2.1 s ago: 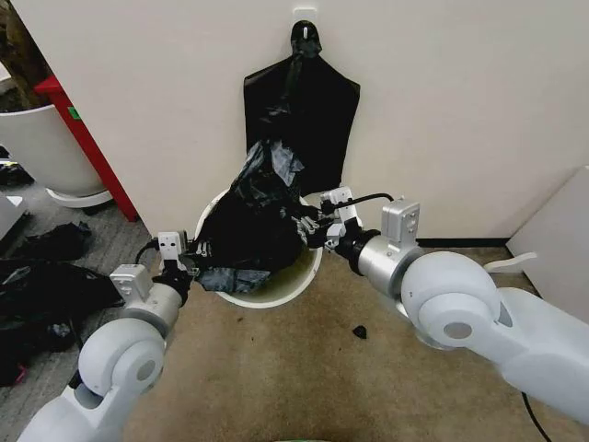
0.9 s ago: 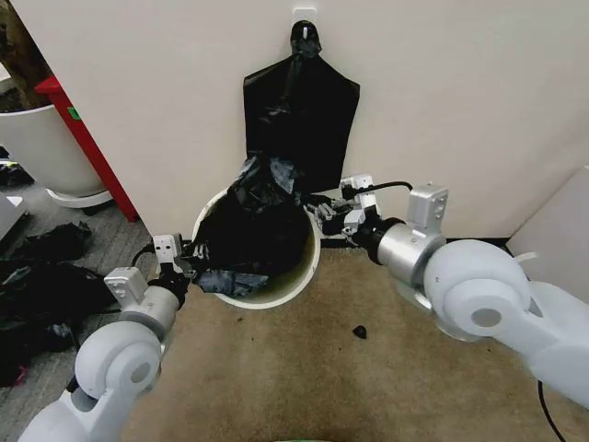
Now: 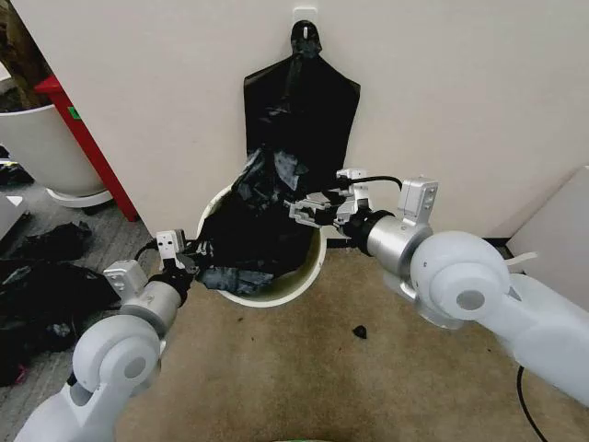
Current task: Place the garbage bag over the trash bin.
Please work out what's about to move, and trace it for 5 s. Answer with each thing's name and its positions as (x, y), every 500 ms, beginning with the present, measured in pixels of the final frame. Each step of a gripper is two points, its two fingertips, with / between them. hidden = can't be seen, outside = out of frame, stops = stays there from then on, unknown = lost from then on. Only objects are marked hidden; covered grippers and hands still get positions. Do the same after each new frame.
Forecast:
black garbage bag: (257, 227) (260, 233) (262, 231) (264, 230) (266, 228) (265, 224) (264, 219) (256, 213) (258, 204) (264, 196) (265, 194)
white trash bin: (262, 243) (265, 246) (269, 247) (273, 249) (277, 250) (273, 245) (269, 239) (263, 231) (263, 221) (265, 214) (266, 213)
robot's left gripper: (212, 230)/(212, 230) (214, 230)/(214, 230) (216, 230)/(216, 230) (230, 229)/(231, 229) (224, 222)/(225, 222) (224, 222)/(224, 222) (224, 224)/(225, 223) (218, 225)/(218, 225) (214, 211)/(215, 211) (216, 199)/(217, 199) (219, 196)/(219, 196)
robot's right gripper: (319, 191)/(283, 195) (309, 186)/(293, 186) (312, 176)/(310, 176) (321, 174)/(320, 174) (335, 195)/(335, 195) (339, 200)/(339, 200) (351, 190)/(344, 191) (381, 170)/(354, 168) (311, 196)/(278, 170) (290, 222)/(260, 187) (289, 230)/(259, 200)

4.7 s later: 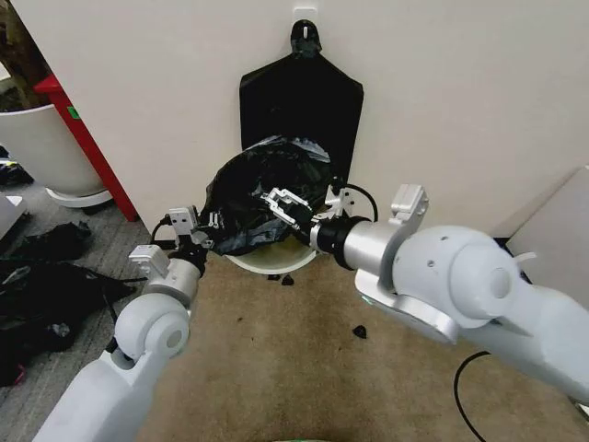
black garbage bag: (266, 193) (265, 194) (263, 194) (260, 194) (256, 197) (259, 197) (260, 201) (263, 209) (262, 212) (263, 213) (265, 218)
white trash bin: (266, 213) (266, 213) (265, 212) (263, 211) (257, 205) (254, 201) (260, 203) (264, 213) (262, 216) (264, 215) (264, 220)
robot's left gripper: (218, 198)/(219, 198) (217, 198)/(218, 198) (216, 196)/(216, 196) (213, 198)/(213, 198) (206, 203)/(207, 202) (207, 202)/(207, 202) (213, 204)/(213, 203) (214, 214)/(215, 214) (213, 217)/(214, 217) (217, 215)/(218, 214) (204, 209)/(205, 209)
robot's right gripper: (290, 229)/(260, 197) (285, 229)/(259, 204) (277, 229)/(269, 222) (278, 229)/(278, 229) (299, 248)/(299, 248) (308, 265)/(308, 265) (298, 280)/(298, 280) (301, 283)/(301, 283) (322, 275)/(322, 275) (325, 276)/(325, 276) (372, 229)/(355, 229)

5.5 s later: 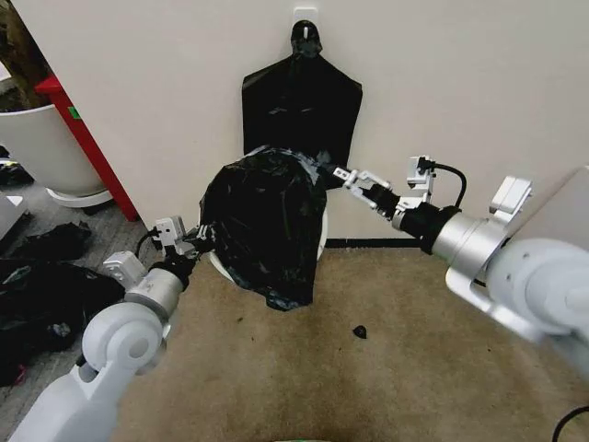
black garbage bag: (267, 223) (273, 231) (276, 235) (279, 237) (278, 234) (273, 218) (270, 220) (269, 223) (271, 226) (274, 227) (277, 227)
white trash bin: (264, 226) (271, 231) (276, 234) (277, 237) (278, 235) (275, 221) (270, 223) (267, 226) (269, 228) (273, 228) (275, 228)
robot's left gripper: (215, 212)/(215, 212) (225, 216)/(225, 216) (227, 218)/(227, 218) (228, 220)/(228, 220) (229, 218)/(229, 218) (227, 209)/(227, 209) (219, 213)/(220, 213) (213, 207)/(214, 207) (217, 205)/(218, 205) (220, 206)/(221, 206) (222, 205)/(223, 205)
robot's right gripper: (351, 185)/(327, 166) (346, 190)/(330, 172) (336, 187)/(328, 178) (333, 182)/(333, 182) (346, 188)/(346, 188) (348, 205)/(348, 205) (366, 197)/(357, 194) (350, 254)/(320, 257) (333, 250)/(305, 248) (325, 251)/(311, 249) (324, 251)/(324, 251)

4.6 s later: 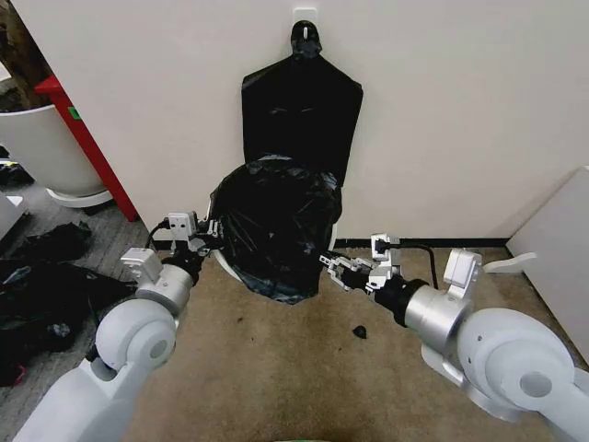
black garbage bag: (275, 227) (277, 227) (277, 224) (278, 221) (279, 219) (282, 221) (279, 218) (267, 213) (265, 215) (268, 218) (272, 219)
white trash bin: (273, 228) (275, 227) (275, 224) (274, 221) (274, 218) (280, 218) (279, 217) (265, 211) (262, 213) (267, 217) (271, 219)
robot's left gripper: (221, 206)/(221, 206) (223, 205)/(224, 205) (219, 205)/(220, 205) (214, 207)/(215, 207) (222, 206)/(223, 206) (231, 207)/(231, 207) (230, 211)/(231, 211) (218, 211)/(219, 211) (217, 226)/(217, 226) (223, 229)/(224, 229) (226, 231)/(226, 230)
robot's right gripper: (325, 252)/(314, 251) (325, 251)/(324, 251) (333, 248)/(333, 248) (343, 246)/(343, 246) (344, 254)/(344, 254) (337, 263)/(336, 263) (341, 270)/(338, 270) (345, 276)/(327, 271) (303, 272)/(300, 241) (301, 278)/(290, 256) (294, 272)/(285, 257)

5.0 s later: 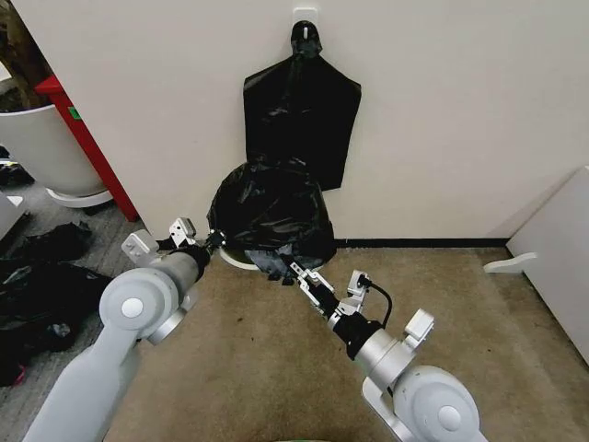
black garbage bag: (272, 219) (271, 218) (271, 219) (271, 227) (273, 227) (269, 230) (263, 250) (265, 269) (276, 281) (284, 285) (290, 290)
white trash bin: (271, 219) (272, 221) (274, 222) (278, 225) (279, 225) (275, 232) (266, 251) (265, 270) (276, 282) (284, 286) (290, 291)
robot's left gripper: (226, 231)/(226, 230) (227, 232)/(227, 232) (228, 231)/(228, 231) (229, 230)/(230, 230) (232, 233)/(232, 232) (228, 238)/(228, 237) (210, 238)/(211, 238) (221, 265)/(222, 265) (231, 268)/(232, 268) (234, 266)/(235, 266) (239, 267)/(240, 267)
robot's right gripper: (294, 272)/(285, 257) (290, 266)/(288, 263) (283, 273)/(283, 273) (269, 306)/(269, 306) (278, 314)/(278, 313) (295, 315)/(295, 315) (337, 296)/(322, 296) (347, 241)/(322, 249) (287, 268)/(282, 270) (293, 280)/(292, 280) (294, 274)/(294, 274)

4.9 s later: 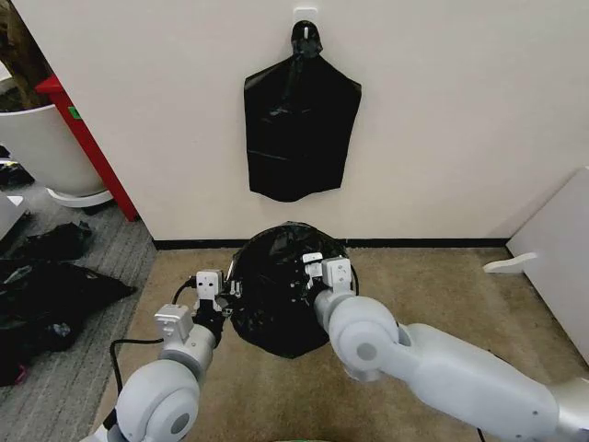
black garbage bag: (289, 289) (296, 292) (302, 295) (306, 298) (310, 301) (305, 299) (294, 302) (291, 312) (292, 320) (302, 319) (305, 314)
white trash bin: (289, 290) (296, 293) (301, 296) (305, 299) (309, 302) (304, 300) (293, 303) (290, 313) (292, 320) (301, 320) (304, 317)
robot's left gripper: (238, 267)/(239, 267) (246, 267)/(246, 267) (251, 268)/(252, 268) (254, 269)/(255, 269) (260, 271)/(260, 271) (255, 273)/(255, 273) (247, 286)/(247, 286) (244, 306)/(245, 306) (248, 313)/(248, 313) (253, 313)/(262, 310) (237, 305)/(264, 299)
robot's right gripper: (294, 275)/(294, 275) (295, 277)/(295, 277) (296, 280)/(296, 280) (300, 280)/(300, 280) (304, 281)/(304, 281) (305, 282)/(304, 282) (296, 282)/(296, 282) (311, 228)/(311, 229) (370, 216)/(351, 221) (387, 228)/(346, 235) (388, 229)/(346, 236)

